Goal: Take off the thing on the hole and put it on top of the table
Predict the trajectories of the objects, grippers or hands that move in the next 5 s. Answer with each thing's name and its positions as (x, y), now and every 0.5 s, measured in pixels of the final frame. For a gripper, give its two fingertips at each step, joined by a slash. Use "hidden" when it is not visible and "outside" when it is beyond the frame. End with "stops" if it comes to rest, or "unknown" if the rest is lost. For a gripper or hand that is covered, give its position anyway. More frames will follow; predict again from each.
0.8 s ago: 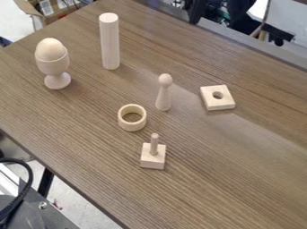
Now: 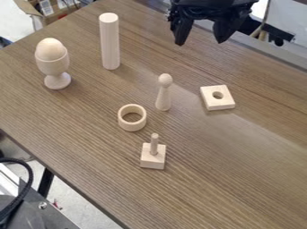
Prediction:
black robot gripper: (179, 45)/(220, 43) (153, 64)/(198, 65) (137, 84)/(184, 88) (133, 106)/(179, 110) (129, 128)/(175, 132) (128, 141)/(173, 146) (127, 150)/(172, 155) (126, 156)/(170, 158) (125, 158)/(168, 160) (124, 160)/(166, 161) (129, 160)/(166, 160)

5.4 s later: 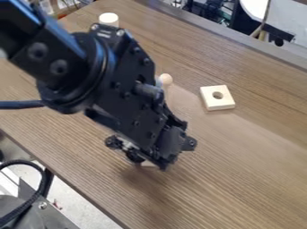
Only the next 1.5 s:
square wooden block with hole: (153, 154) (155, 153) (156, 146) hidden
black robot gripper: (139, 158)/(166, 158) (143, 156)/(168, 157) (143, 150)/(169, 150) (144, 140)/(170, 141)

